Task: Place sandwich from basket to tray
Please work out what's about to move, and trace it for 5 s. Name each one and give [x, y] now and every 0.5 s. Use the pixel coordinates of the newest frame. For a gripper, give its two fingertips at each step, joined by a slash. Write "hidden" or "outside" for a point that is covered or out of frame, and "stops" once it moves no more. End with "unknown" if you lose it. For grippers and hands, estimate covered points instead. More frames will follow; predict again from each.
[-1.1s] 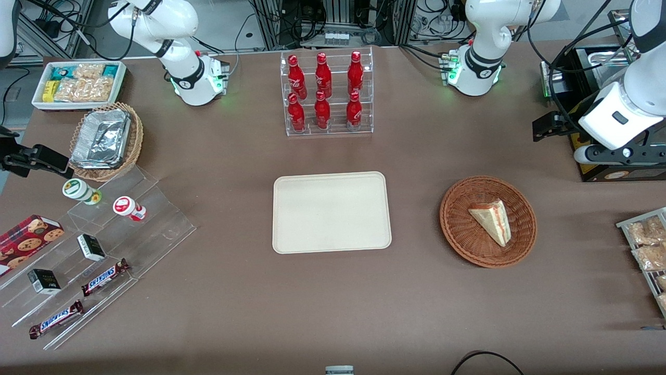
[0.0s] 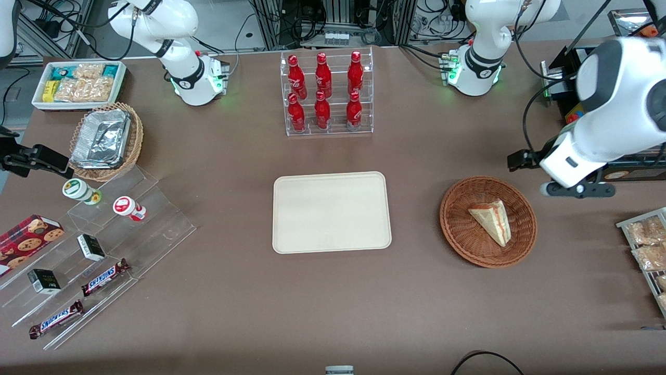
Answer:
triangular sandwich: [492, 221] [492, 221] [492, 221] [492, 221] [492, 221] [492, 221] [493, 222] [493, 225] [460, 228] [408, 229] [356, 219]
gripper: [512, 169]/[549, 169] [497, 182]/[530, 182] [497, 192]/[528, 188] [494, 210]/[517, 195] [492, 220]/[511, 201] [488, 221]/[505, 202] [487, 217]/[497, 206] [491, 217]/[497, 211] [461, 218]/[466, 215] [406, 214]/[412, 213] [352, 203]/[358, 202]

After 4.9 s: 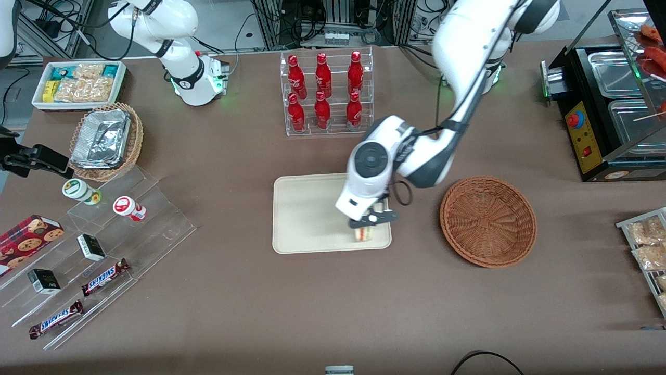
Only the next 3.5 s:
triangular sandwich: [361, 221] [339, 213] stops
gripper: [362, 206]/[368, 205] [337, 198]/[342, 197] [334, 202]/[340, 201] [328, 205]/[341, 201] [318, 208]/[346, 200] [342, 209]/[373, 200] [404, 213]/[438, 208] [465, 192]/[502, 192]

